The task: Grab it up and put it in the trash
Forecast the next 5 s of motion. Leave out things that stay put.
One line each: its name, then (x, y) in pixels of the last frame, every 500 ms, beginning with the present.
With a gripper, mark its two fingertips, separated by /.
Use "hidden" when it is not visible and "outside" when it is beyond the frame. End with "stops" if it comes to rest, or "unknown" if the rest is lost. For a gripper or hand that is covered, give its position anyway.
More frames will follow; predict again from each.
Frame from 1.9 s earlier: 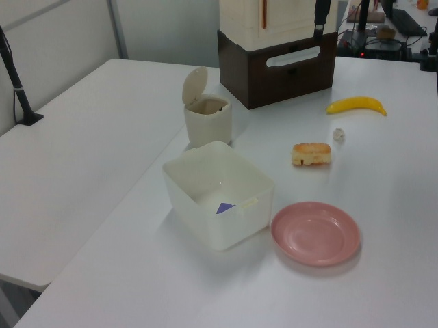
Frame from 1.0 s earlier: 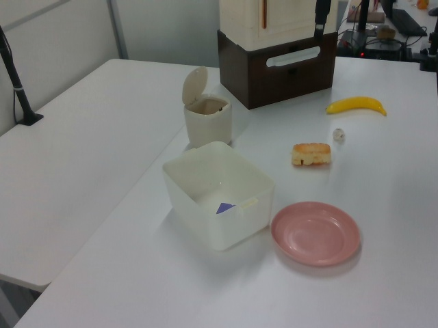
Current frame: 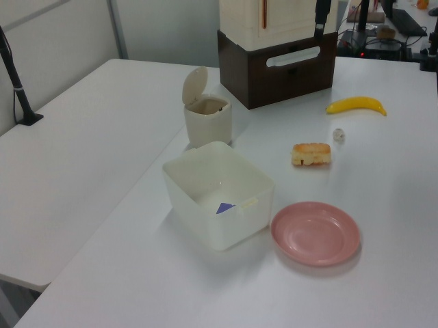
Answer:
gripper: (320, 29)/(318, 38) (320, 29)/(318, 38) (320, 29)/(318, 38) (321, 32)/(319, 41) (324, 42)/(322, 51) (324, 60)/(322, 72) (333, 73)/(331, 86) (334, 90)/(333, 104) (336, 97)/(335, 112) (338, 106)/(337, 121) (344, 112)/(342, 127)

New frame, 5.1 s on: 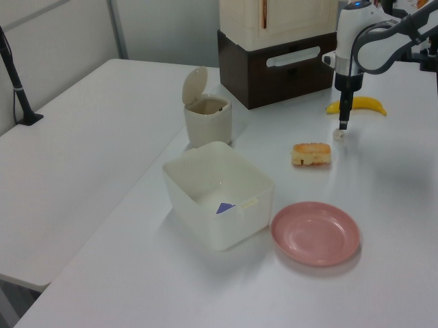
crumpled white paper ball: (339, 135) (339, 135) (339, 135) (339, 135) (339, 135) (339, 135) (339, 135) (339, 134) (338, 133) (328, 111) (315, 86)
gripper: (345, 113)/(343, 128) (345, 113)/(344, 129) (339, 119)/(338, 135) (338, 122)/(338, 138) (337, 125)/(337, 141) (337, 127)/(337, 142) (338, 129)/(339, 141) (339, 133)/(339, 137) (339, 133)/(339, 137) (329, 112)/(328, 115) (316, 85)/(315, 87)

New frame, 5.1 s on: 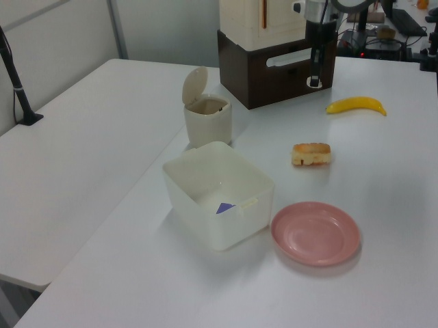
crumpled white paper ball: (314, 83) (315, 65) (310, 64) (286, 76) (258, 77) (240, 75) (228, 70) (222, 68) (219, 74) (217, 84) (217, 90)
gripper: (315, 83)/(314, 86) (315, 66)/(314, 69) (312, 64)/(311, 66) (288, 77)/(288, 80) (258, 77)/(258, 80) (238, 78)/(237, 81) (226, 69)/(225, 72) (223, 69)/(222, 72) (221, 74)/(219, 77) (218, 86)/(216, 89) (218, 90)/(217, 93)

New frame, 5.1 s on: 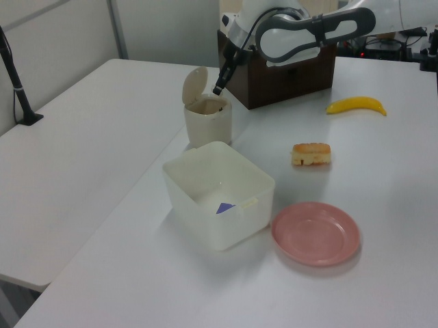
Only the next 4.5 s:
gripper: (218, 90)/(217, 93) (223, 83)/(217, 96) (225, 80)/(217, 96) (224, 70)/(215, 86) (240, 52)/(231, 67) (285, 50)/(278, 64) (316, 45)/(309, 58) (327, 43)/(319, 56) stops

